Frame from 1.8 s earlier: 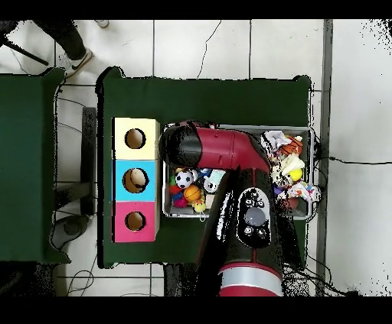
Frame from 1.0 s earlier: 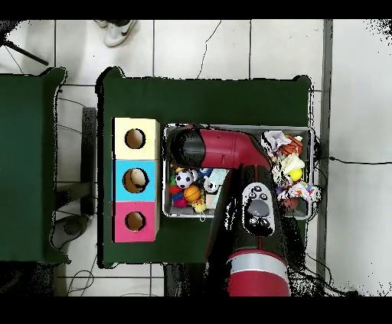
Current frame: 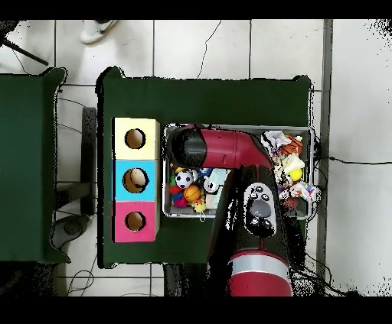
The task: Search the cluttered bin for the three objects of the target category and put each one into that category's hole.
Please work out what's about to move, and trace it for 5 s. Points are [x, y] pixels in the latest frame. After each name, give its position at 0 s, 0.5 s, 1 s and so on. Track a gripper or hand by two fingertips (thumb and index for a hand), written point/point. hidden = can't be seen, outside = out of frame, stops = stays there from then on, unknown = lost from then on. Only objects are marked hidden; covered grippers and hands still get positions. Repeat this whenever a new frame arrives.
gripper: [203, 130]/[203, 130] [202, 129]/[202, 129] [194, 130]/[206, 128] [191, 131]/[204, 130] [190, 138]/[202, 136] [189, 145]/[201, 143] [187, 146]/[198, 144] [186, 145]/[197, 143] [185, 145]/[197, 143] [188, 144]/[199, 142] [190, 144]/[201, 143]

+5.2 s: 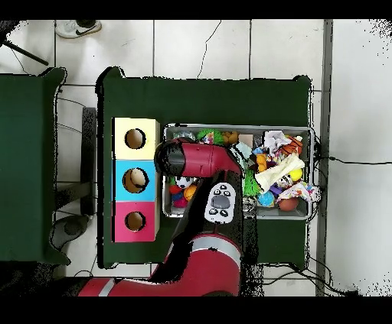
gripper: [190, 144]/[201, 143] [187, 145]/[199, 144] [186, 142]/[198, 141] [188, 133]/[199, 132] [190, 127]/[201, 126] [192, 127]/[204, 126] [188, 127]/[200, 126] [187, 127]/[198, 126] [186, 129]/[197, 128] [186, 132]/[197, 130] [184, 132]/[195, 130]

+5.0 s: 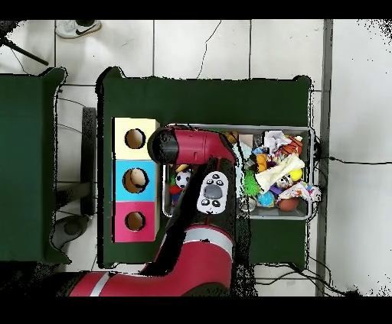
gripper: [184, 132]/[196, 130] [182, 133]/[194, 131] [183, 135]/[194, 134] [183, 136]/[194, 135] [181, 137]/[192, 135] [182, 135]/[191, 134] [186, 131]/[186, 131] [185, 131]/[185, 131] [186, 126]/[186, 126] [190, 120]/[190, 120] [194, 120]/[194, 120]

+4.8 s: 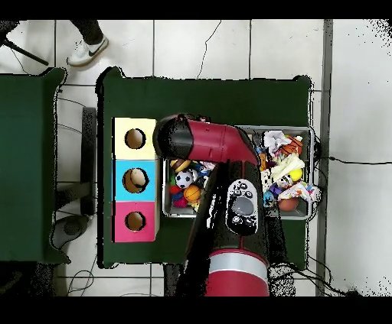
human hand: outside outside outside outside outside [1, 37]/[1, 46] outside [1, 98]/[13, 107] outside outside outside
gripper: [192, 119]/[192, 119] [198, 120]/[198, 120] [211, 117]/[211, 117] [224, 115]/[224, 115] [226, 112]/[226, 112] [224, 111]/[224, 111] [228, 112]/[228, 112] [232, 113]/[232, 113] [230, 111]/[230, 111] [230, 109]/[230, 109] [234, 112]/[234, 112]

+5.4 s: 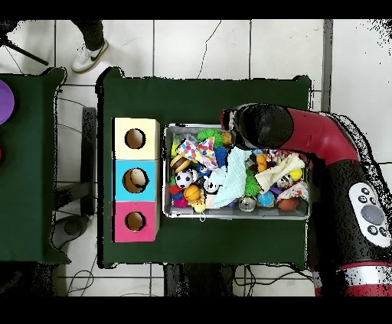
pink bowl: hidden hidden hidden hidden hidden hidden hidden hidden [29, 136] [10, 206] [10, 206]
human hand: outside outside outside outside outside outside outside outside [33, 112]/[51, 122] [9, 166]/[21, 182] outside
gripper: [237, 117]/[237, 117] [246, 119]/[246, 119] [265, 114]/[265, 114] [274, 109]/[274, 109] [266, 108]/[266, 108] [258, 106]/[258, 106] [261, 103]/[261, 103] [265, 98]/[265, 98] [266, 95]/[266, 95] [262, 94]/[262, 94] [261, 94]/[261, 94]

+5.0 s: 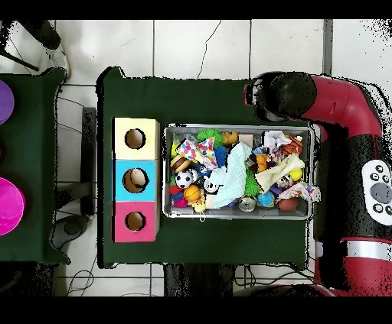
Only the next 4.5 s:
gripper: [261, 94]/[261, 94] [260, 94]/[261, 94] [252, 95]/[266, 95] [252, 95]/[266, 95] [251, 97]/[265, 97] [247, 102]/[260, 102] [242, 108]/[254, 108] [246, 108]/[259, 108] [254, 112]/[266, 112] [249, 119]/[261, 119]

